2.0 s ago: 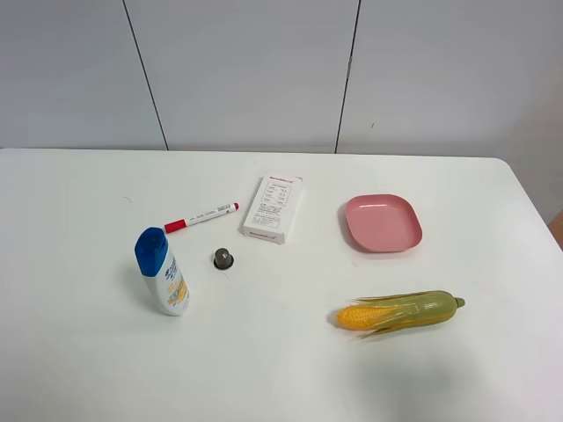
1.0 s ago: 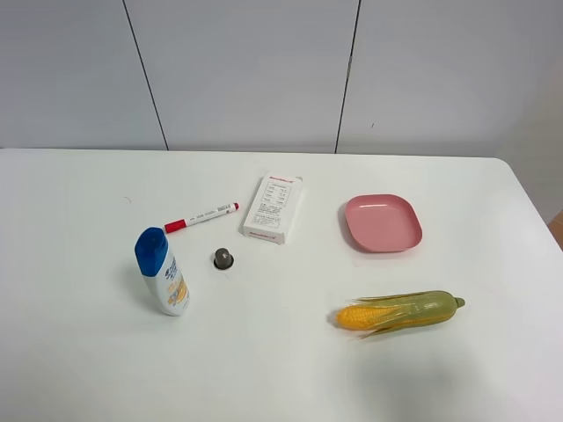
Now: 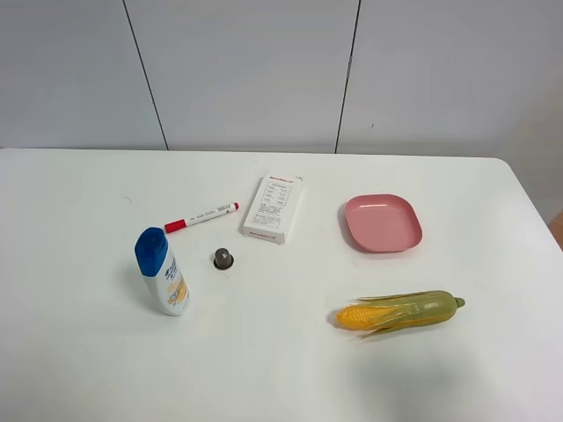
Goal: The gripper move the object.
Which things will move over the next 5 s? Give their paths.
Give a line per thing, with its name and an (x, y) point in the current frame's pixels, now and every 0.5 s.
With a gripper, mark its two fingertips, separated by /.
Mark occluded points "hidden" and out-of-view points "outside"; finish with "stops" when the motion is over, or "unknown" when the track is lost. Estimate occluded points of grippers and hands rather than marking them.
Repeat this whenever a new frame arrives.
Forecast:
white marker with red cap: (201, 217) (201, 217) (201, 217) (201, 217) (201, 217) (201, 217) (201, 217) (201, 217) (201, 217) (199, 215) (213, 167)
black robot gripper: outside (42, 156)/(28, 146) (141, 162)/(126, 151) (172, 198)/(159, 183) (201, 217)/(182, 202) (211, 220)/(195, 205) (212, 228)/(197, 210) (211, 231)/(197, 213) (210, 226)/(199, 215) (203, 219)/(199, 213) (222, 169)/(218, 161)

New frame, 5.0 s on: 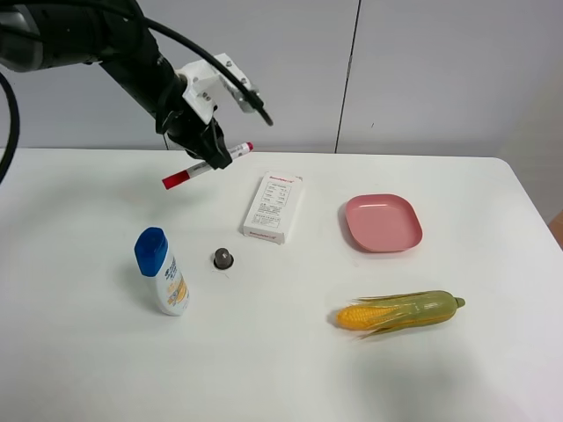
white marker with red cap: (208, 165) (271, 184) (288, 217) (305, 250) (308, 260) (308, 263) (307, 267) stops
black robot gripper: (216, 168)/(212, 160) (287, 177)/(279, 172) (301, 211)/(291, 207) (315, 245)/(304, 242) (326, 250)/(302, 244) (337, 248)/(296, 237) (348, 245)/(290, 231) (296, 166)/(244, 150) (133, 104)/(80, 92) outside outside

